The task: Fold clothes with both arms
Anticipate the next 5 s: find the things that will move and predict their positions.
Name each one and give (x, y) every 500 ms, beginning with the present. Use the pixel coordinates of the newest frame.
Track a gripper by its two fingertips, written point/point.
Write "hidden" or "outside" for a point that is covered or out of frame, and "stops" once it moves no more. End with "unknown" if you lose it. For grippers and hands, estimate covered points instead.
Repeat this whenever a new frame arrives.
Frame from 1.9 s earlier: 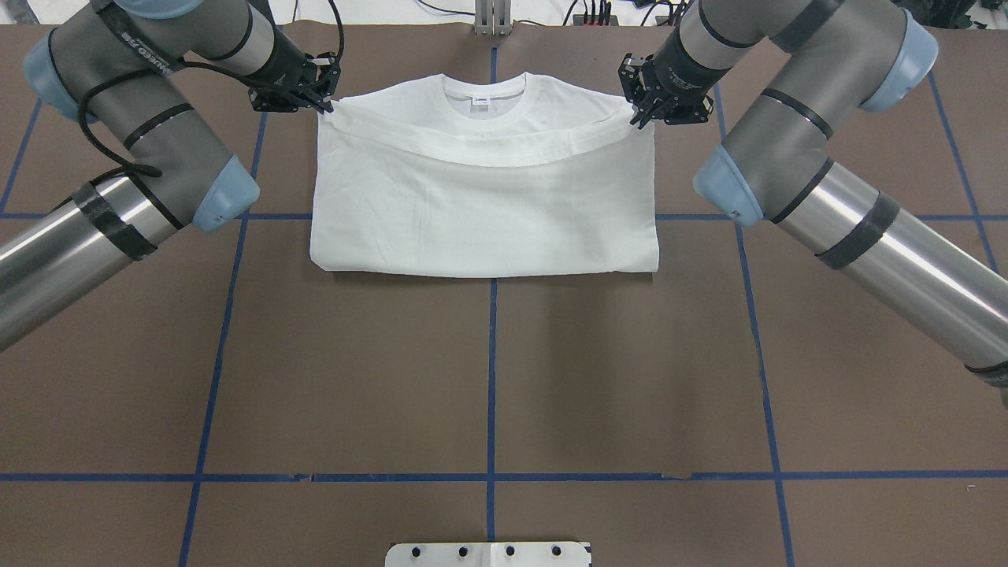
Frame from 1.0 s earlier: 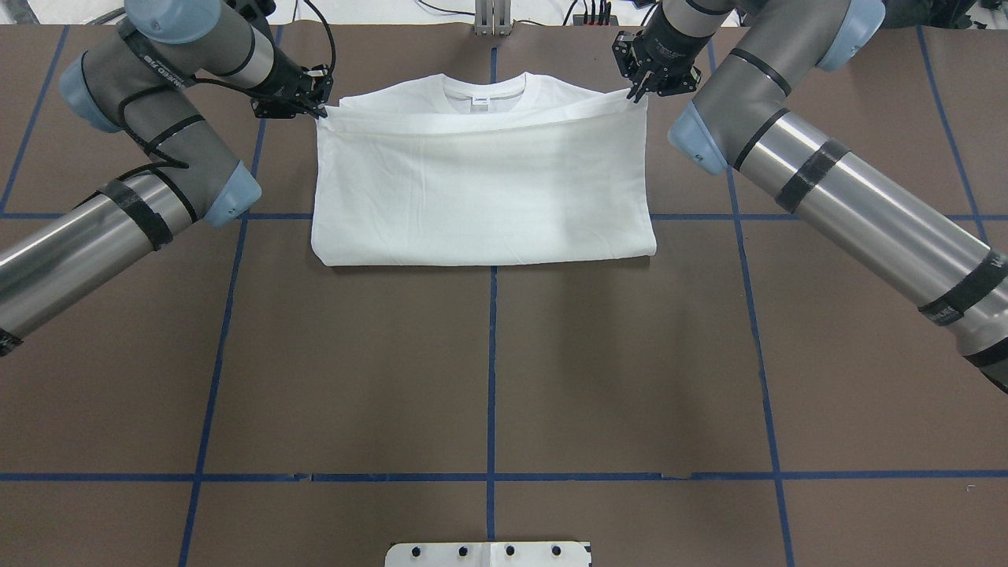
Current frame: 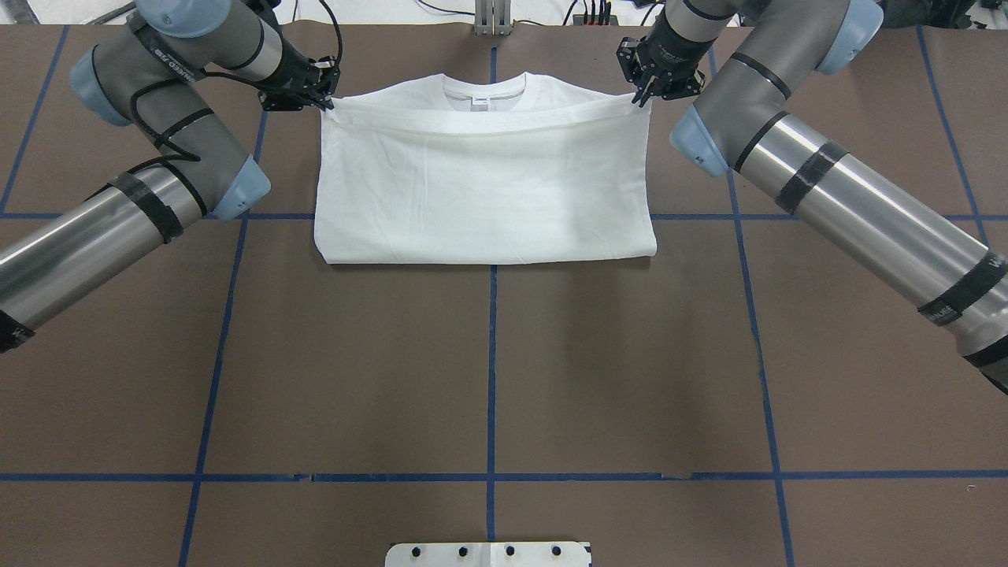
robot's left gripper: (327, 106)/(328, 106) (332, 97)/(334, 96) (338, 97)/(340, 97) (330, 99)/(347, 90) (313, 100)/(360, 77) (312, 98)/(360, 75) (312, 98)/(360, 75) (310, 99)/(358, 76) stops
robot's right gripper: (637, 102)/(640, 103) (642, 105)/(645, 106) (639, 103)/(642, 104) (629, 96)/(652, 107) (615, 104)/(667, 127) (633, 196)/(686, 216) (631, 253)/(680, 269) (633, 247)/(673, 260) (629, 244)/(667, 257) (633, 247)/(654, 254) (641, 246)/(643, 247)

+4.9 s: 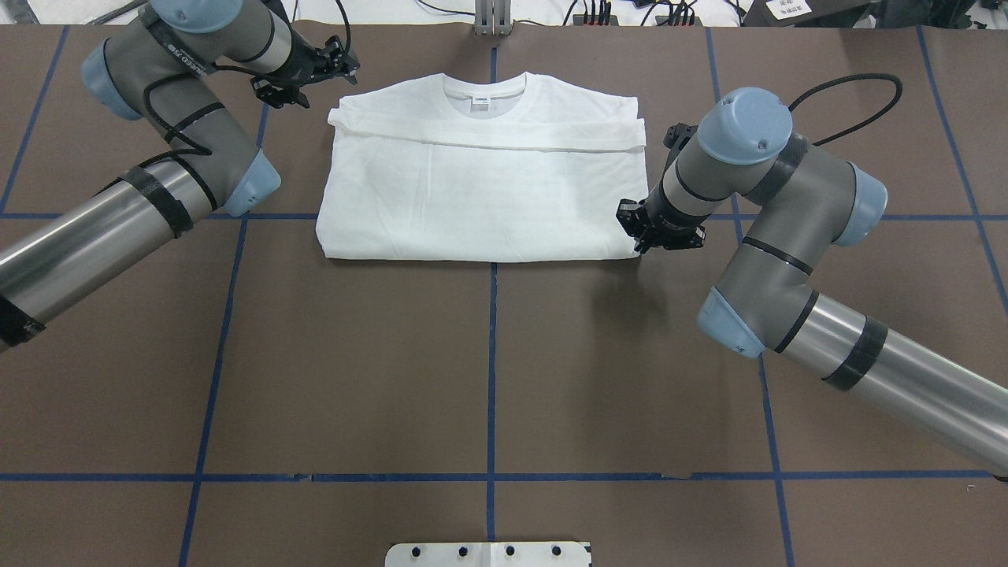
white T-shirt: (487, 175) (531, 204) (574, 275) (617, 352) (654, 416) stops
robot's left gripper: (308, 102)/(351, 82) (304, 103)/(348, 82) (301, 103)/(345, 82) (299, 109)/(343, 86) (322, 133)/(370, 110) (394, 212)/(445, 187) (459, 322)/(506, 294) (465, 360)/(504, 334) (455, 364)/(493, 339) (453, 368)/(491, 343) (456, 368)/(489, 347)
robot's right gripper: (640, 247)/(642, 248) (687, 270)/(690, 271) (741, 417)/(744, 417) outside outside (641, 503)/(719, 526) (641, 400)/(713, 429) (647, 373)/(718, 405) (649, 367)/(719, 399) stops

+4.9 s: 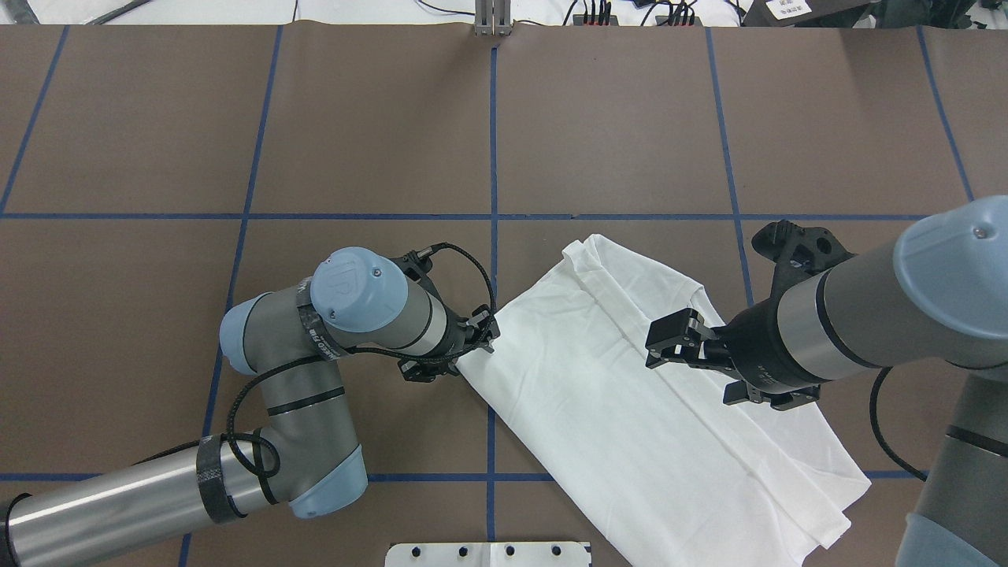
white T-shirt: (654, 416) (655, 416) (640, 399) (592, 352) (537, 298) (516, 272) (518, 263) stops
robot's left gripper: (455, 368)/(489, 346) (476, 365)/(482, 361) (466, 325)/(468, 324) (419, 247)/(420, 246) (391, 164)/(393, 163) (425, 117)/(426, 116) (404, 100)/(421, 93) (340, 104)/(388, 87) (289, 155)/(338, 140) (263, 193)/(313, 178) (262, 203)/(312, 187)
robot's right gripper: (651, 361)/(722, 394) (655, 355)/(725, 388) (659, 344)/(728, 378) (663, 332)/(732, 367) (658, 325)/(725, 359) (650, 318)/(714, 352) (630, 303)/(693, 335) (592, 289)/(657, 310) (553, 310)/(617, 311) (530, 344)/(586, 330) (526, 376)/(581, 357)

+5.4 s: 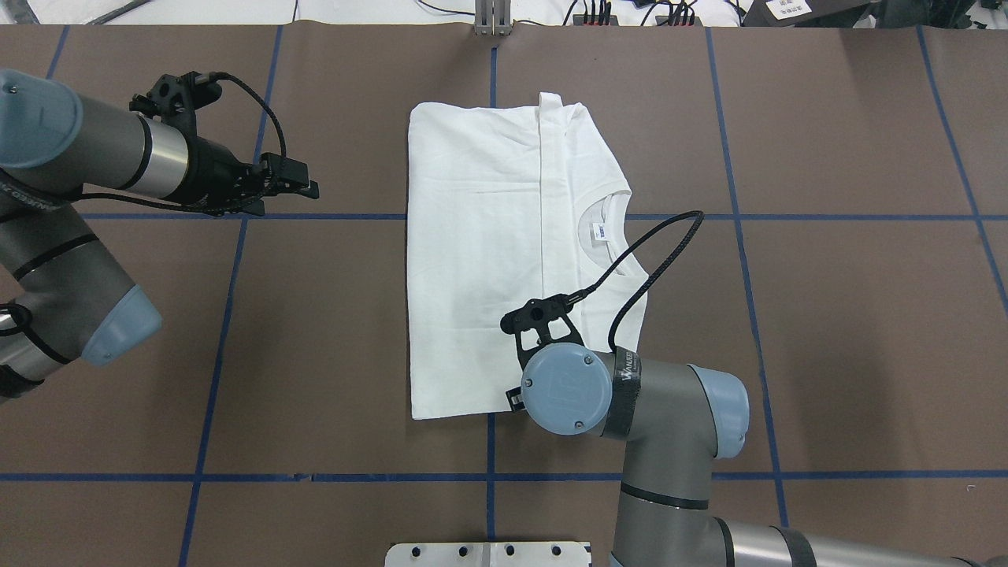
robot's left gripper: (266, 209)/(316, 193) (278, 222)/(328, 207) (289, 232)/(339, 218) (304, 241)/(354, 225) (324, 247)/(374, 230) (324, 248)/(374, 231) (322, 250)/(372, 233) (323, 250)/(372, 234) (327, 248)/(376, 232) (331, 246)/(380, 229) (336, 244)/(386, 228)
robot's right gripper: (534, 391)/(589, 370) (544, 391)/(597, 369) (564, 381)/(618, 360) (604, 377)/(658, 354) (637, 369)/(693, 344) (587, 324)/(645, 301) (545, 291)/(600, 270) (545, 287)/(597, 267) (555, 290)/(606, 269) (573, 280)/(624, 259) (648, 268)/(700, 245)

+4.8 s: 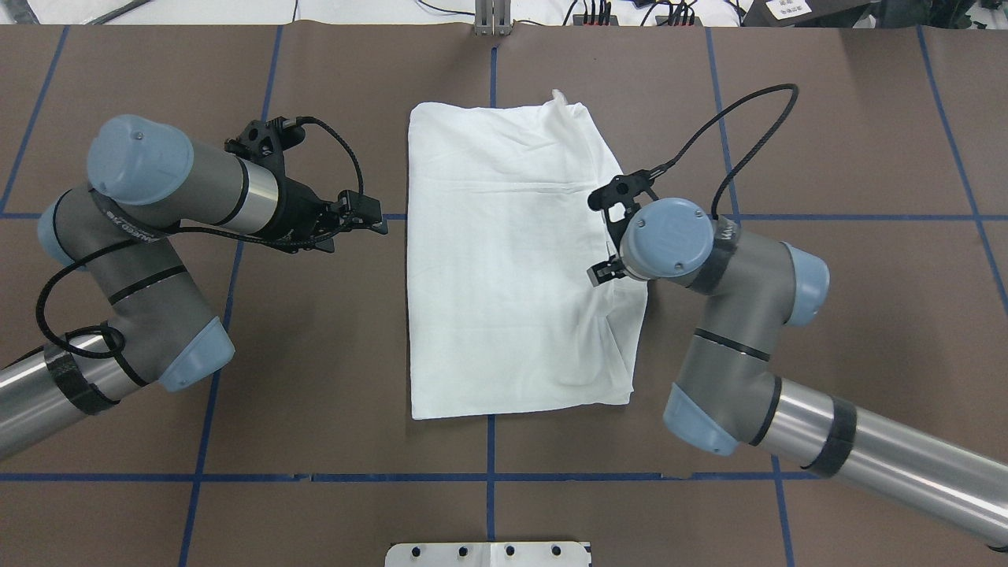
robot's left gripper: (334, 245)/(383, 228) (338, 243)/(388, 226) (344, 242)/(393, 225) (368, 280)/(418, 260) (411, 367)/(461, 336) (419, 407)/(469, 375) (408, 411)/(458, 378) (409, 413)/(457, 383) (410, 414)/(456, 385) (412, 414)/(453, 388) (419, 413)/(452, 393)
robot's right gripper: (609, 272)/(660, 250) (676, 260)/(732, 236) (659, 266)/(717, 245) (631, 296)/(694, 293) (620, 306)/(685, 315) stops

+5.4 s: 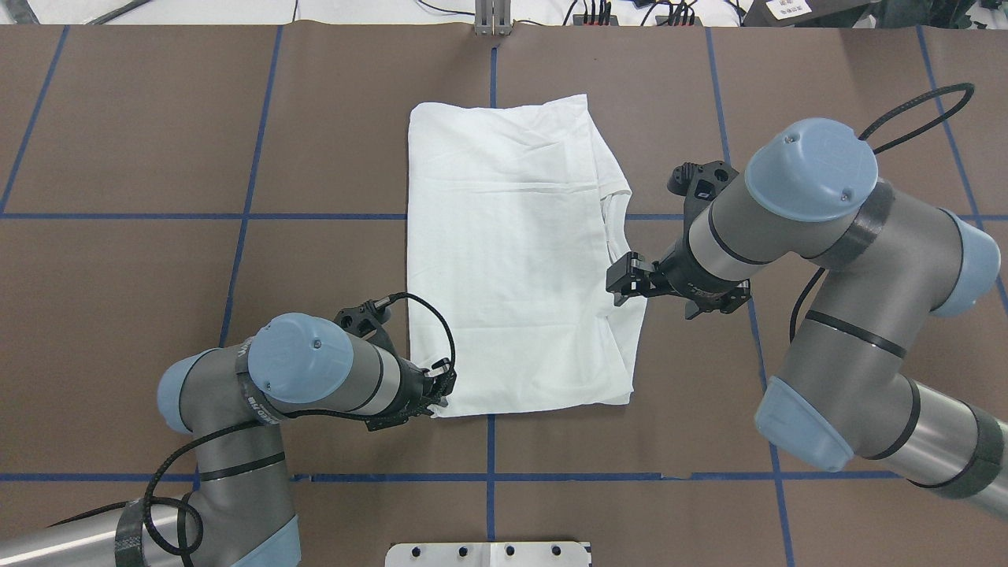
robot's left gripper: (428, 408)/(446, 397) (438, 400)/(440, 399) (443, 400)/(445, 399) (445, 400)/(447, 399) (446, 400)/(448, 399) (448, 400)/(449, 399) (450, 399)/(451, 398) (448, 399)/(450, 398) (447, 399)/(449, 398) (451, 400)/(453, 399) (457, 426)/(459, 425)
robot's right gripper: (619, 301)/(684, 312) (620, 299)/(685, 311) (599, 333)/(661, 357) (583, 370)/(636, 407) (572, 365)/(621, 404) (578, 375)/(627, 413) (581, 376)/(629, 413) (584, 374)/(619, 401) (596, 383)/(603, 388) (593, 379)/(595, 381) (592, 405)/(594, 407)

